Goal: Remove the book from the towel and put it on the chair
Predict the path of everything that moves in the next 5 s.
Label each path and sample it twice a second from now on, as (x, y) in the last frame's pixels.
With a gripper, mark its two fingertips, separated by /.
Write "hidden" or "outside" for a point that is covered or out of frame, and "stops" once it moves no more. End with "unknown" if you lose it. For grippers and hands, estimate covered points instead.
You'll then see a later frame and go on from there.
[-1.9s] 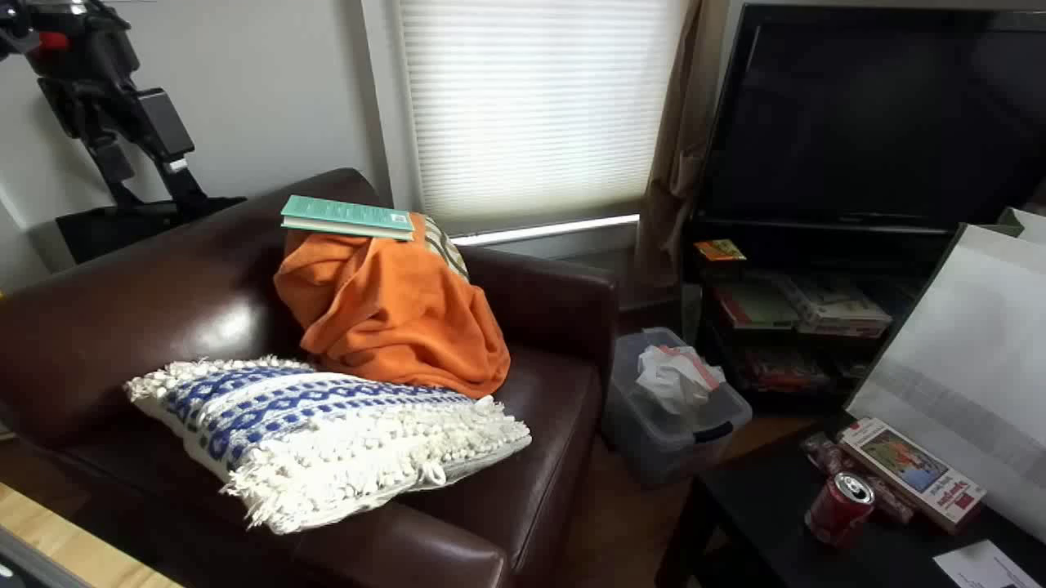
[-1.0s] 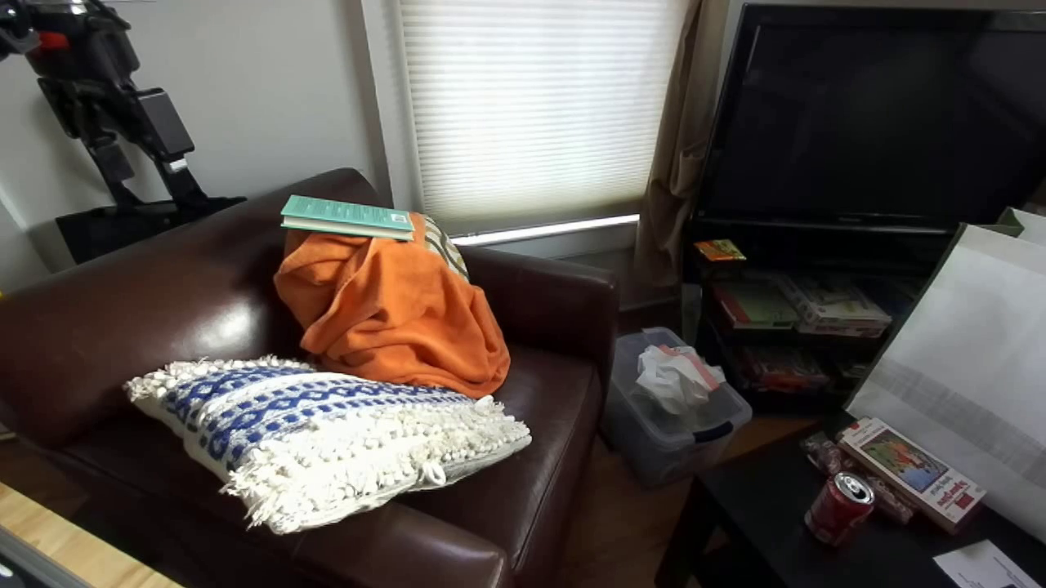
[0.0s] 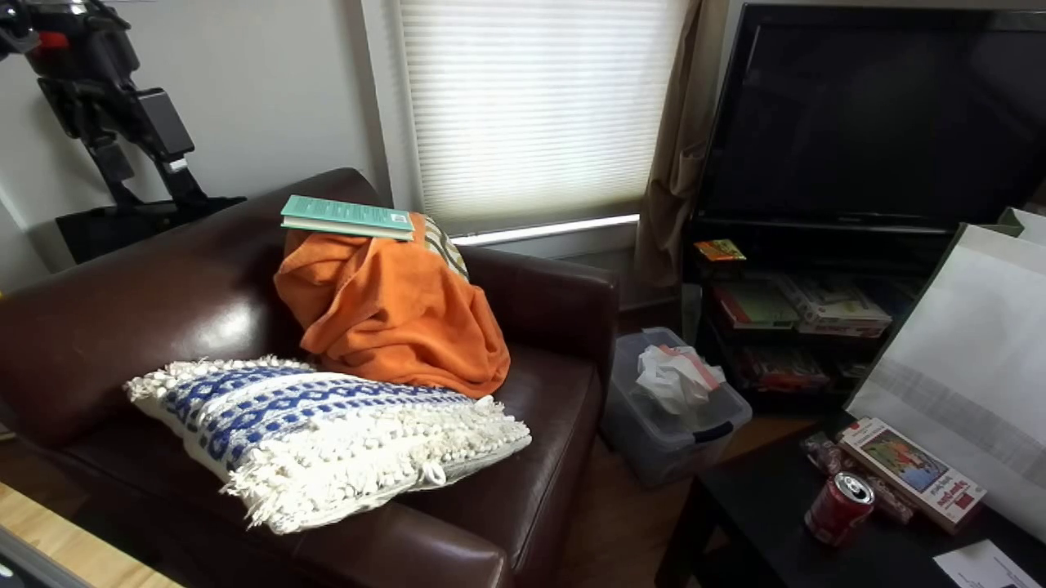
gripper: (184, 193)/(128, 181) (184, 193)/(128, 181) (184, 193)/(128, 181) (184, 193)/(128, 181) (184, 193)/(128, 181) (224, 152)/(167, 140) (270, 131)/(214, 119) (309, 156)/(258, 143) (308, 194)/(267, 172) (304, 194)/(266, 167) (297, 229)/(282, 192)

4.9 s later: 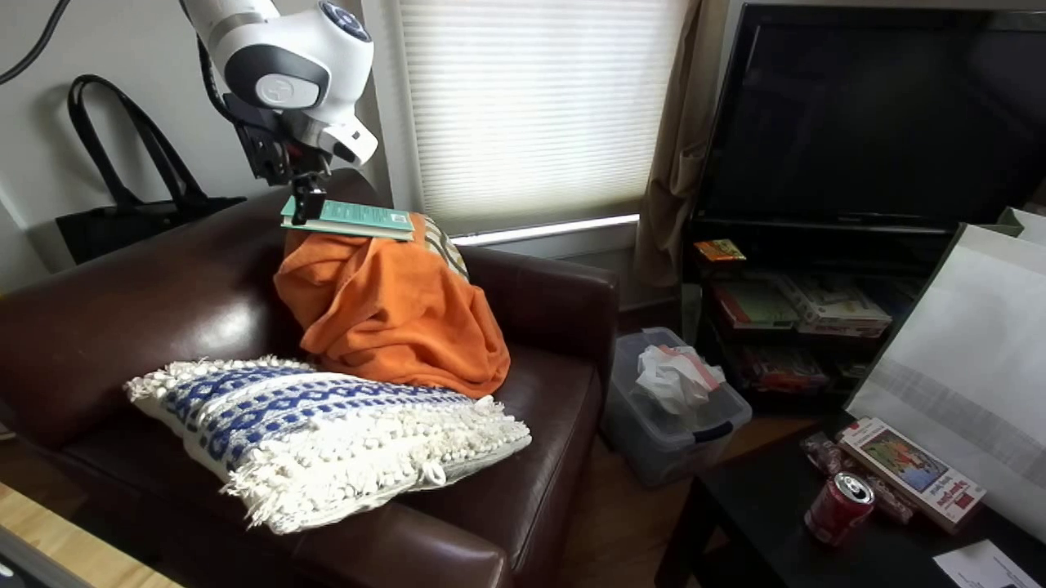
gripper: (298, 222)/(280, 186) (298, 248)/(288, 210) (304, 231)/(303, 189) (309, 244)/(314, 203) (323, 223)/(325, 184) (327, 214)/(327, 198) (323, 214)/(323, 200) (309, 199)/(308, 184) (300, 219)/(300, 203) stops

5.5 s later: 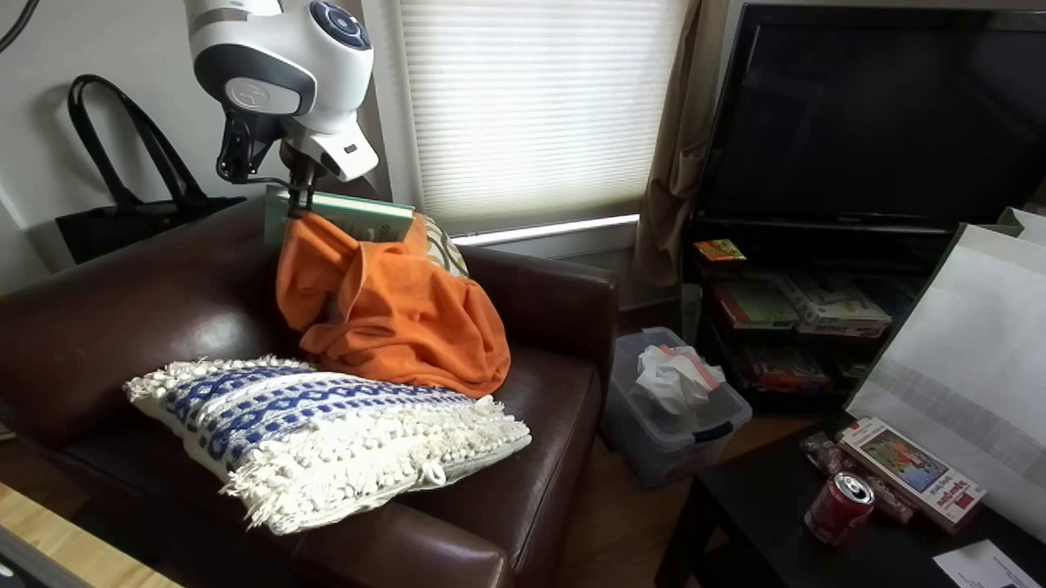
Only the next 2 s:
green hardcover book: (338, 224) (332, 224) (333, 224) (352, 223) (401, 204)
gripper: (293, 218)/(294, 204) (285, 220)/(285, 207) (277, 223)/(278, 198) (307, 223)/(309, 212) (344, 202)/(346, 191)

